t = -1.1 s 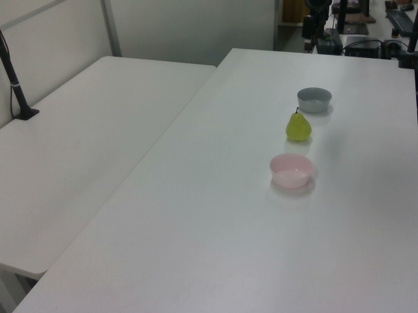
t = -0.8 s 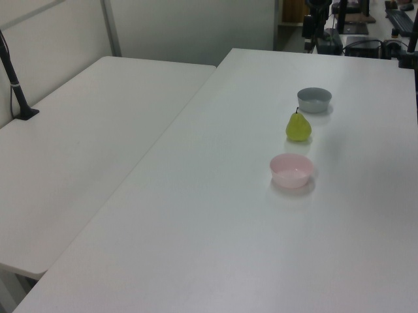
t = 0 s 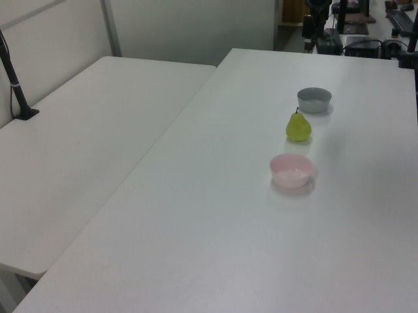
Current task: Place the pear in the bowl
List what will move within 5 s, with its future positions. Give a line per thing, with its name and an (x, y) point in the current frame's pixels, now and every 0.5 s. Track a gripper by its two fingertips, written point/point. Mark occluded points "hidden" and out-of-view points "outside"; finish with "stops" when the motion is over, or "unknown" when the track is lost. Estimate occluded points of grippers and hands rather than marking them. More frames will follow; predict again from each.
green pear: (298, 128) (298, 128) (298, 128) (298, 128) (298, 128) (298, 128) (301, 104) (307, 68) (297, 88) (291, 120) (285, 157)
gripper: (319, 38)/(309, 50) (316, 43)/(307, 56) (316, 73)/(311, 86) (309, 105)/(307, 121) (303, 120)/(302, 137) (301, 126)/(301, 139) (303, 102)/(303, 114) (312, 63)/(312, 75) (297, 88)/(299, 101) (290, 118)/(295, 133) (284, 154)/(290, 170)

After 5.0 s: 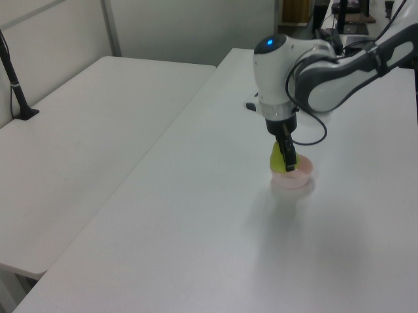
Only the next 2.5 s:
green pear: (285, 158) (286, 167) stops
gripper: (284, 155)/(290, 171) (285, 164)/(291, 181) (281, 147)/(288, 168) (285, 110)/(290, 130) (304, 66)/(302, 81) (316, 52)/(310, 66)

